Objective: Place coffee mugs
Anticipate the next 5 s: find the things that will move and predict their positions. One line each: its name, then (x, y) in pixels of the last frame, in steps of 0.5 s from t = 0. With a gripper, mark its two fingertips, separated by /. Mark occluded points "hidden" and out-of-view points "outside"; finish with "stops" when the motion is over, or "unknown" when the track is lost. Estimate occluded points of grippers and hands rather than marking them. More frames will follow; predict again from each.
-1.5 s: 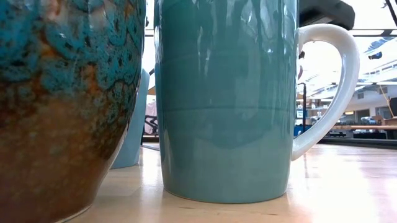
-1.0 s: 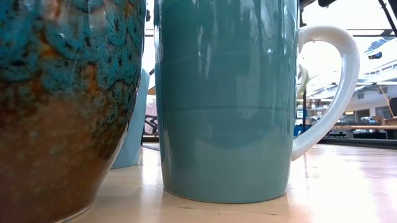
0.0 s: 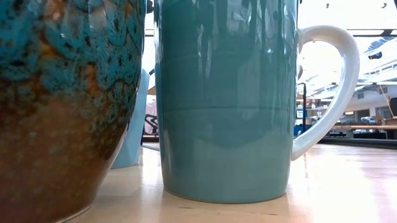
right gripper: outside outside outside outside outside outside outside outside outside (102, 62)/(127, 59) (106, 71)/(125, 68)

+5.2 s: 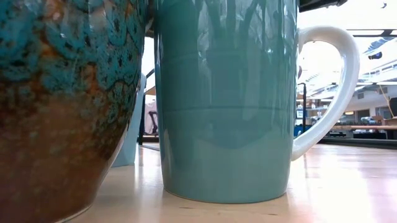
right gripper: (109, 77)/(124, 74) (112, 81)/(124, 77) (105, 53)/(118, 50) (192, 37)/(205, 34) (195, 34)/(208, 31) (201, 39)/(213, 36) (220, 47)/(231, 45) (242, 56)/(251, 56) stops

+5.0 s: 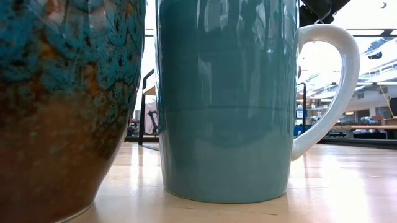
right gripper: (242, 56)/(251, 56) (242, 56)/(251, 56) (242, 56)/(251, 56) (242, 56)/(251, 56) (242, 56)/(251, 56) (242, 56)/(251, 56) (242, 56)/(251, 56) (241, 56)/(252, 56) (243, 55)/(261, 55) (262, 51)/(279, 50) (282, 48)/(296, 48)

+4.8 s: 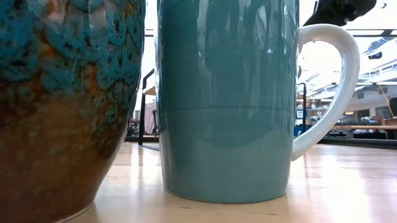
brown and turquoise glazed mug: (50, 96) (50, 96) (50, 96) (50, 96) (50, 96) (50, 96) (50, 96) (50, 96) (46, 96) (27, 87) (16, 62)
right gripper: (273, 48)/(290, 47) (296, 47)/(305, 49) (308, 44)/(315, 46) (305, 46)/(312, 50) (296, 52)/(303, 56) (282, 58)/(290, 63) (277, 63)/(284, 67) (275, 63)/(282, 67) (272, 59)/(280, 63) stops

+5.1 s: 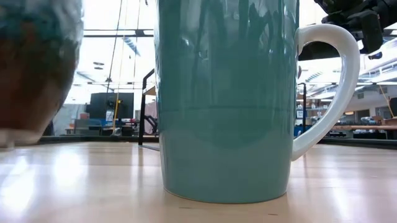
right gripper: (272, 57)/(279, 61) (273, 59)/(280, 63) (273, 61)/(281, 65) (274, 63)/(282, 68) (273, 62)/(281, 66) (268, 59)/(275, 64) (266, 59)/(273, 63) (264, 58)/(272, 63) stops

